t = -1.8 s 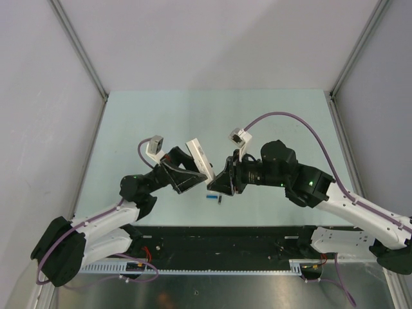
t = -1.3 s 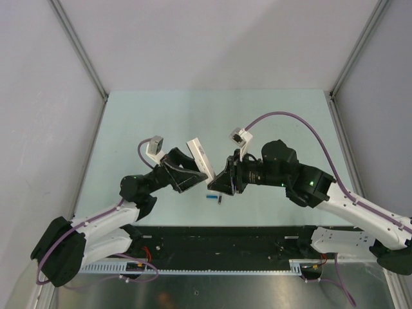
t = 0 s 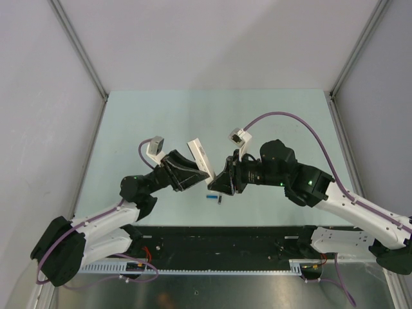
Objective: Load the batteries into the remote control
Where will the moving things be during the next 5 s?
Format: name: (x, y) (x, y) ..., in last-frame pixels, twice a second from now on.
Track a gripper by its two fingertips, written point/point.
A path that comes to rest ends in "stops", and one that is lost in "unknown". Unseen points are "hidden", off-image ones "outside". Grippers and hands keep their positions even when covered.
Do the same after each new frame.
white remote control: (202, 164) (203, 164) (205, 164) (207, 165) (207, 167) (203, 161) (198, 155) (193, 157) (191, 158) (192, 157) (195, 162)
white battery cover: (205, 162) (206, 162) (208, 163) (209, 163) (209, 166) (206, 159) (200, 154) (196, 156) (193, 156) (194, 156) (197, 160)
robot's left gripper: (210, 168)/(208, 173) (212, 168)/(210, 171) (213, 167)/(212, 170) (214, 168)/(212, 171) (213, 171)/(211, 174) (210, 163)/(208, 168) (206, 151)/(205, 158) (201, 160)/(201, 168) (199, 157)/(200, 165) (204, 155)/(205, 161) (206, 161)/(206, 168)
robot's right gripper: (208, 186)/(212, 182) (208, 186)/(215, 179) (218, 180)/(223, 175) (219, 179)/(225, 174) (220, 176)/(228, 170) (223, 170)/(222, 169) (230, 162)/(221, 164) (222, 158)/(218, 162) (217, 161)/(214, 166) (226, 166)/(231, 159) (228, 165)/(233, 161)

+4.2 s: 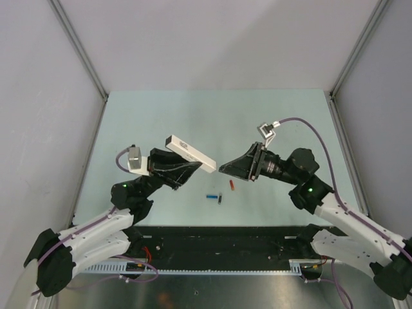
white remote control: (191, 154) (193, 159) (196, 162) (196, 155) (194, 153) (192, 155) (192, 157) (194, 158) (193, 157) (188, 155) (196, 152)
white battery cover: (193, 153) (196, 158) (198, 160) (198, 153) (196, 151) (194, 153) (194, 155) (196, 156) (195, 155) (190, 153) (198, 150)
robot's left gripper: (199, 153)/(200, 161) (207, 157)/(206, 163) (205, 160)/(205, 168) (204, 153)/(205, 162) (202, 150)/(203, 159) (200, 152)/(201, 160) (200, 151)/(200, 160) (202, 153)/(202, 162) (199, 151)/(200, 159) stops
robot's right gripper: (219, 167)/(221, 166) (231, 166)/(238, 157) (220, 162)/(221, 163) (216, 161)/(212, 165) (215, 156)/(208, 160) (212, 156)/(208, 158) (212, 156)/(208, 158) (215, 157)/(212, 159) (219, 159)/(215, 162) (224, 159)/(219, 162) (231, 160)/(237, 157)

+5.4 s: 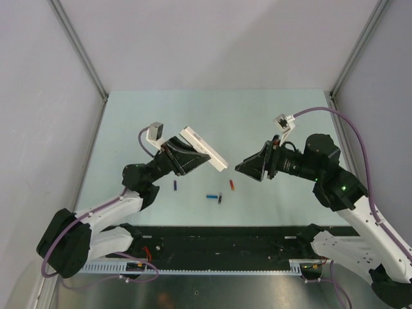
white remote control: (203, 149) (209, 162) (213, 174) (215, 176) (216, 177) (217, 177) (218, 175) (216, 170) (215, 165) (214, 163) (213, 162)
white battery cover: (206, 147) (211, 160) (216, 172) (218, 175) (219, 175) (220, 176) (220, 174) (219, 168) (217, 164) (217, 162) (216, 161)
robot's left gripper: (211, 151)/(209, 154) (215, 164)/(212, 168) (218, 178)/(216, 183) (221, 181)/(219, 185) (221, 182)/(219, 186) (222, 182)/(219, 185) (223, 179)/(221, 183) (222, 174)/(220, 178) (221, 168)/(219, 172) stops
robot's right gripper: (236, 166)/(243, 161) (235, 167)/(243, 161) (224, 152)/(232, 146) (212, 157)/(220, 149) (210, 160)/(217, 154) (212, 160)/(216, 156) (212, 162)/(219, 156) (217, 165)/(227, 156) (223, 178)/(232, 169) (224, 180)/(234, 171) (228, 178)/(238, 168)

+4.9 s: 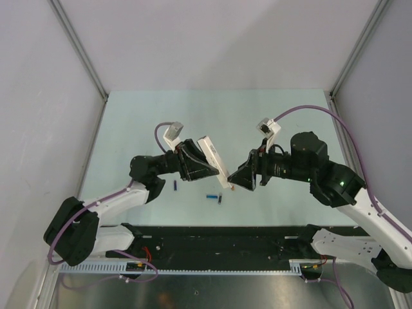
white remote control: (214, 162) (211, 161) (208, 159) (205, 158) (202, 158) (201, 159) (199, 160) stops
white battery cover: (216, 161) (213, 159) (210, 158) (207, 157) (205, 156) (203, 158) (202, 159) stops
robot's left gripper: (221, 166)/(219, 170) (219, 164)/(216, 168) (215, 162)/(212, 166) (212, 161)/(209, 165) (209, 161)/(207, 166) (208, 162)/(205, 167) (206, 163)/(204, 168) (205, 163)/(203, 168) stops
robot's right gripper: (228, 178)/(238, 169) (229, 177)/(239, 168) (229, 175)/(239, 166) (229, 170)/(240, 161) (228, 170)/(238, 161) (222, 171)/(235, 159) stops

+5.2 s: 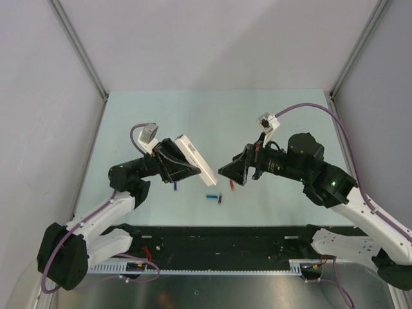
white remote control: (196, 160) (196, 161) (196, 161) (196, 161) (196, 161) (196, 160) (195, 159) (192, 156) (189, 165) (185, 174) (182, 182)
white battery cover: (198, 159) (198, 159) (198, 160) (198, 160) (198, 159) (199, 158) (202, 156) (215, 147) hidden hidden hidden
robot's left gripper: (203, 163)/(200, 168) (202, 165)/(199, 169) (202, 165)/(200, 169) (203, 164)/(201, 168) (204, 163)/(201, 167) (204, 163)/(202, 166) (203, 161)/(201, 165) (200, 159)/(198, 162) (188, 182)/(186, 188) stops
robot's right gripper: (219, 170)/(232, 159) (218, 170)/(231, 159) (211, 179)/(221, 166) (209, 179)/(217, 169) (210, 179)/(215, 172) (211, 178)/(214, 174) (213, 177)/(216, 173) (223, 169)/(227, 166) (247, 169)/(253, 168) (253, 169)/(259, 169) (252, 173)/(258, 174)

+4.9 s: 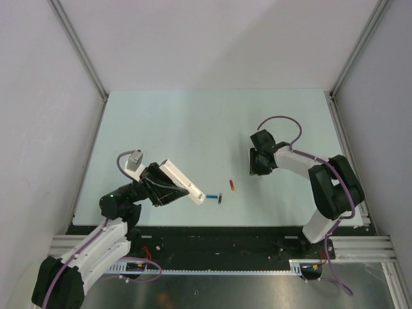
white remote control: (182, 182) (187, 177) (192, 174) (196, 171) (196, 167) (200, 164) (209, 160) (217, 157) (216, 157) (213, 158) (206, 160)
robot's left gripper: (191, 183)/(189, 188) (192, 182)/(190, 187) (201, 175)/(198, 179) (204, 175)/(202, 179) (205, 173)/(203, 176) (206, 170)/(203, 175) (204, 160)/(200, 167) (205, 151)/(206, 156) (214, 153)/(220, 154) (218, 151)/(221, 151) (213, 149)/(215, 149)
robot's right gripper: (252, 173)/(258, 173) (244, 162)/(257, 162) (216, 166)/(227, 159) (207, 177)/(215, 165) (204, 186)/(212, 175) (204, 185)/(207, 181) (222, 173)/(227, 169) (222, 175)/(229, 172) (221, 175)/(227, 172) (221, 175)/(227, 172) (219, 173)/(237, 165)

